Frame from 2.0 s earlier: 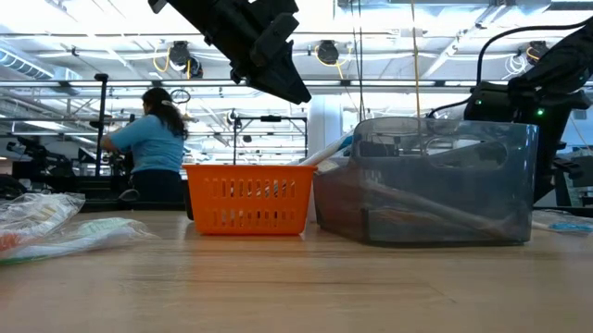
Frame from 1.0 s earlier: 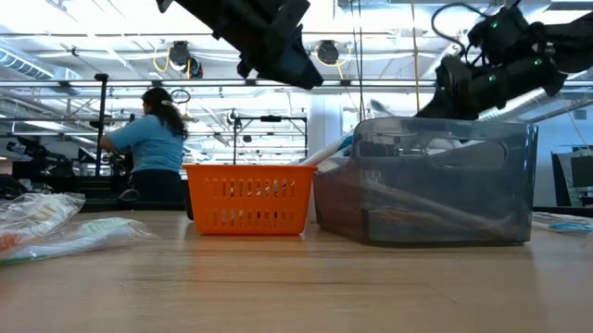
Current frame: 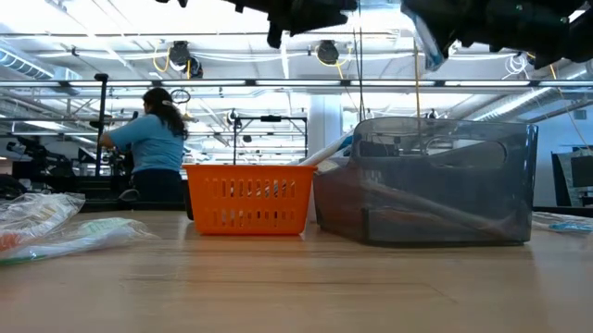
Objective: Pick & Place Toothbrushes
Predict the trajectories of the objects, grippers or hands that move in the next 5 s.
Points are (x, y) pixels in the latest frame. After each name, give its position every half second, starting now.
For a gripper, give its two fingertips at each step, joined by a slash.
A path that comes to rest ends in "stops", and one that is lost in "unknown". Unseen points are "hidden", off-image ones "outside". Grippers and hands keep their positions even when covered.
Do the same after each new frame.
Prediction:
blue and white wrapped toothbrush: (414, 23) (403, 15) (373, 24) (366, 27) (364, 30) (328, 45) (287, 65) (266, 90) (264, 122) (287, 162) (295, 170)
robot's left gripper: (347, 16)/(355, 3) outside outside outside outside (347, 3)/(347, 2) (302, 43)/(302, 42) (285, 55)/(285, 55) (286, 111)/(285, 112) (286, 114)/(283, 116) (271, 110)/(267, 109)
robot's right gripper: (406, 1)/(405, 2) outside (358, 13)/(357, 14) (354, 14)/(353, 16) (354, 14)/(352, 20) (356, 24)/(350, 35) (360, 14)/(353, 30) stops

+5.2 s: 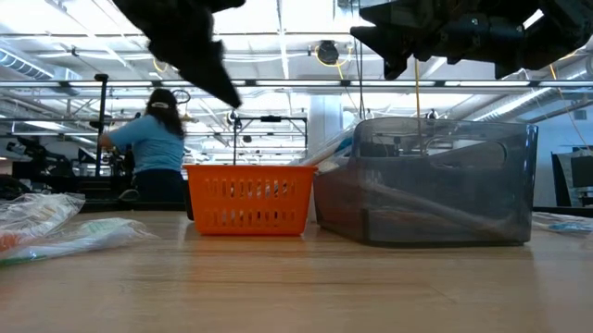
orange and white wrapped toothbrush: hidden hidden hidden hidden hidden hidden (5, 174) (82, 98) (217, 49) (301, 25) (337, 25)
robot's left gripper: (241, 105)/(238, 100) (86, 149)/(86, 144) outside outside outside outside outside (132, 81)/(132, 81) (260, 8)/(260, 8) outside outside

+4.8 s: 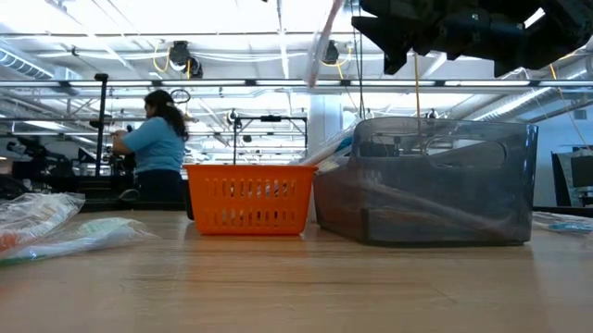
orange and white wrapped toothbrush: (331, 19) (347, 32) (350, 37) (353, 39) (357, 41) (371, 58) (400, 97) (419, 119) (431, 135) (432, 143) (429, 170)
robot's left gripper: outside outside outside (344, 18)/(348, 16) (341, 14)/(346, 11) (317, 14)/(321, 13) (300, 32)/(303, 33) stops
robot's right gripper: (360, 7)/(353, 21) (356, 16)/(351, 30) (354, 24)/(353, 26) (353, 29)/(353, 30) (358, 26)/(358, 27) (368, 40)/(368, 41) (390, 75)/(389, 76) (409, 95)/(409, 96) (416, 117)/(414, 122) (419, 112)/(411, 130) (429, 83)/(416, 106)

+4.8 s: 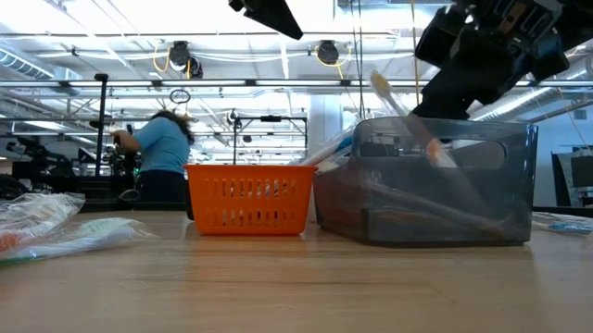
orange and white wrapped toothbrush: (432, 147) (424, 203) stops
blue and white wrapped toothbrush: (561, 224) (561, 224) (561, 224) (561, 224) (561, 224) (559, 217) (525, 164) (464, 84) (418, 35) (384, 6) (373, 6)
robot's left gripper: (298, 35)/(301, 36) (297, 35)/(301, 36) (297, 35)/(301, 36) (297, 35)/(301, 36) (297, 35)/(301, 36) (297, 35)/(301, 36) (298, 34)/(302, 35) (305, 24)/(310, 23) (328, 9)/(333, 4) outside outside
robot's right gripper: (422, 95)/(410, 117) (469, 102)/(456, 124) (549, 158)/(544, 175) (547, 202)/(551, 212) (539, 219)/(545, 230) (543, 226)/(543, 226) (497, 154)/(497, 154) (424, 46)/(424, 46) outside outside outside

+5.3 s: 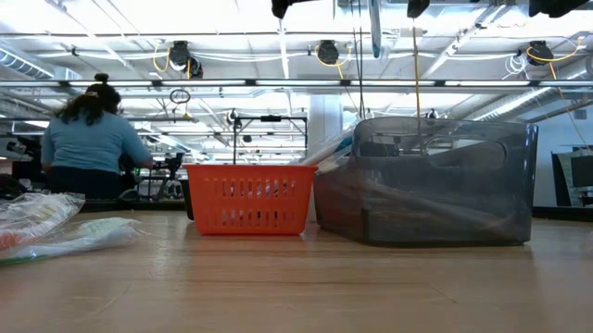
blue and white wrapped toothbrush: (373, 6) (372, 7) (372, 8) (368, 10) (361, 16) (339, 33) (293, 63) (271, 87) (263, 117) (295, 165) (295, 165)
robot's left gripper: outside outside outside outside outside (364, 17)/(364, 16) (313, 61)/(313, 60) (286, 101)/(285, 101) (281, 128)/(279, 130) (282, 130)/(275, 134) (294, 118)/(290, 121)
robot's right gripper: outside outside outside outside outside outside outside outside/(384, 2) outside/(384, 2) (388, 5)/(384, 10) (445, 59)/(437, 69)

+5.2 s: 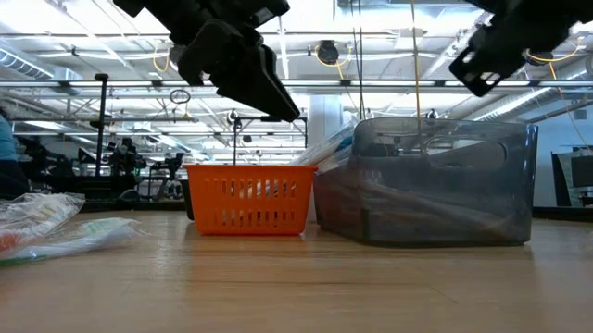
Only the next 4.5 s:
teal and white wrapped toothbrush: hidden hidden hidden hidden hidden (586, 190) (544, 123) (464, 46) (399, 22) (387, 7)
robot's left gripper: (298, 114)/(295, 116) (301, 110)/(299, 112) (301, 110)/(299, 111) (301, 110)/(299, 111) (301, 110)/(299, 111) (301, 110)/(299, 111) (304, 107)/(302, 107) (340, 48)/(344, 43) (350, 13)/(357, 2) outside
robot's right gripper: (487, 53)/(476, 65) outside outside outside outside outside outside (421, 5)/(420, 6) (380, 12)/(380, 12) outside

